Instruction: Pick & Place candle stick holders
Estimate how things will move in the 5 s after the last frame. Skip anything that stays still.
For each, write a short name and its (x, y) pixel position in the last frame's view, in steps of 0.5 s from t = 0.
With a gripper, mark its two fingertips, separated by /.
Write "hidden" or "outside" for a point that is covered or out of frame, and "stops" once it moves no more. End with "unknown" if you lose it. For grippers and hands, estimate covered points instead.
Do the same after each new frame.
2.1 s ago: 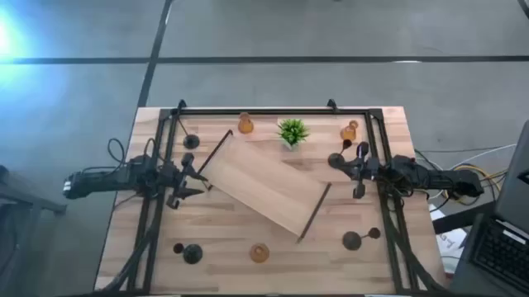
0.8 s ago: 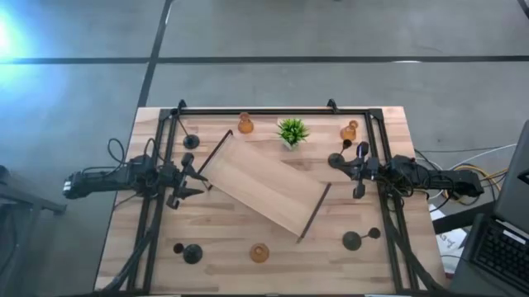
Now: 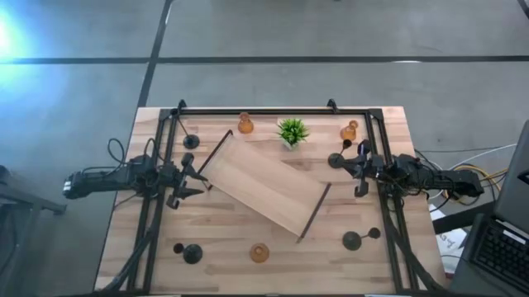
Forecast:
robot's right gripper: (338, 161)/(338, 161) (388, 137)/(388, 137) (392, 114)/(392, 114) (352, 106)/(352, 106) (345, 114)/(345, 113) (355, 104)/(355, 104) (356, 115)/(356, 115) (345, 121)/(349, 121) (345, 124)/(351, 123) (347, 127)/(351, 126) (347, 131)/(350, 130)

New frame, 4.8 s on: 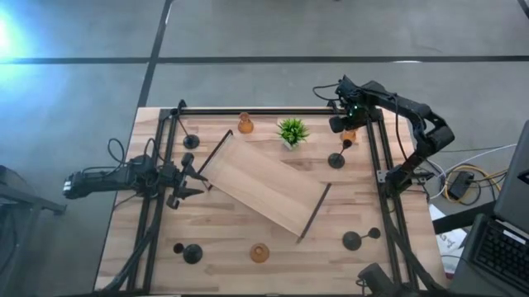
amber glass candle holder: (349, 133) (346, 123) (343, 112) (332, 112) (315, 118) (306, 139) (298, 164) (291, 189) (293, 195) stops
robot's right gripper: (347, 130)/(350, 130) (349, 127)/(350, 127) (346, 110)/(347, 110) (339, 99)/(340, 99) (325, 110)/(325, 109) (302, 141)/(302, 140) (292, 170)/(292, 169) (299, 184)/(298, 183) (301, 192)/(300, 192) (298, 195)/(298, 194) (297, 200)/(296, 193)

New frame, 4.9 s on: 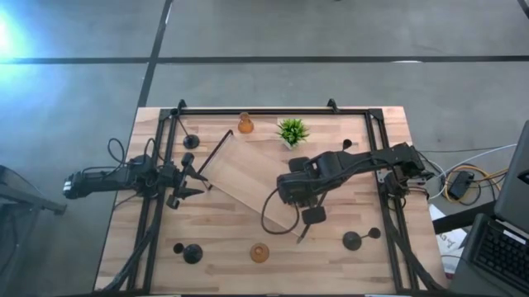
robot's left gripper: (207, 181)/(203, 192) (207, 181)/(203, 192) (207, 181)/(203, 192) (207, 181)/(203, 193) (208, 179)/(204, 191) (208, 173)/(206, 185) (208, 173)/(206, 185) (208, 173)/(206, 185) (204, 163)/(201, 173) (180, 138)/(175, 146) (179, 118)/(177, 129)
robot's right gripper: (299, 200)/(297, 193) (296, 199)/(294, 188) (302, 186)/(301, 174) (320, 155)/(320, 146) (344, 143)/(344, 138) (354, 139)/(354, 137) (346, 138)/(346, 137) (345, 132)/(345, 132) (336, 133)/(336, 133) stops

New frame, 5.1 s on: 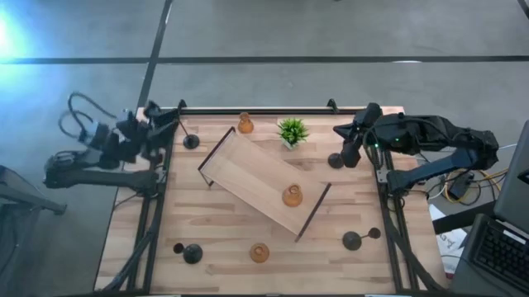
robot's left gripper: (186, 112)/(187, 124) (216, 85)/(222, 98) (234, 70)/(241, 80) (236, 85)/(241, 94) (241, 96)/(248, 104) (243, 104)/(250, 111) (244, 113)/(250, 119) (246, 114)/(252, 121) (247, 108)/(252, 115) (246, 114)/(251, 121) (246, 113)/(247, 114)
robot's right gripper: (335, 128)/(335, 128) (348, 112)/(348, 112) (357, 106)/(357, 106) (365, 103)/(365, 103) stops

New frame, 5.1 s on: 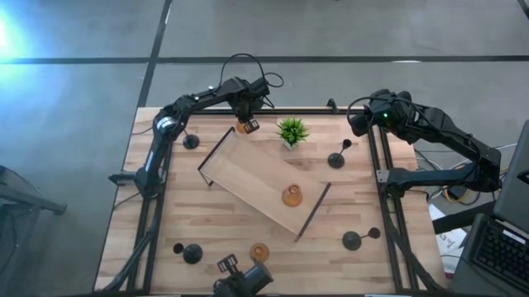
amber glass candle holder: (244, 124) (250, 118) (254, 115) (257, 129) (261, 152) (261, 164) (262, 170) (261, 177) (261, 176) (266, 163) (268, 156)
robot's left gripper: (246, 113)/(247, 114) (251, 109)/(252, 111) (254, 102)/(255, 104) (253, 115)/(253, 117) (254, 146)/(254, 148) (255, 158)/(254, 160) (259, 162)/(258, 164) (260, 170)/(259, 171) (263, 168)/(259, 173) (264, 156)/(260, 162) (262, 158)/(259, 165)

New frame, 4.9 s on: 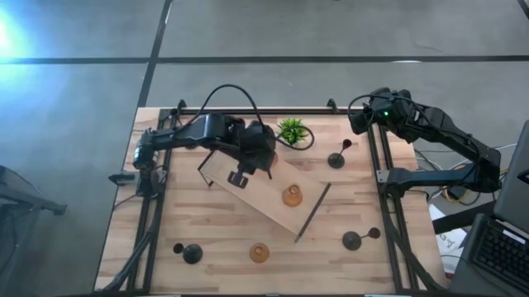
amber glass candle holder: (268, 156) (268, 155) (268, 155) (268, 155) (268, 155) (267, 155) (263, 155) (259, 154) (253, 153) stops
robot's left gripper: (262, 159)/(259, 166) (249, 144)/(248, 151) (230, 126)/(231, 131) (222, 127)/(223, 127) stops
robot's right gripper: (364, 104)/(369, 101) (346, 111)/(349, 109) (317, 126)/(317, 126) (297, 142)/(297, 142) (285, 149)/(285, 149) (279, 150)/(279, 150) (273, 151)/(273, 151) (265, 150)/(265, 150) (254, 151)/(254, 151) (284, 152)/(284, 152) (304, 181)/(304, 181)

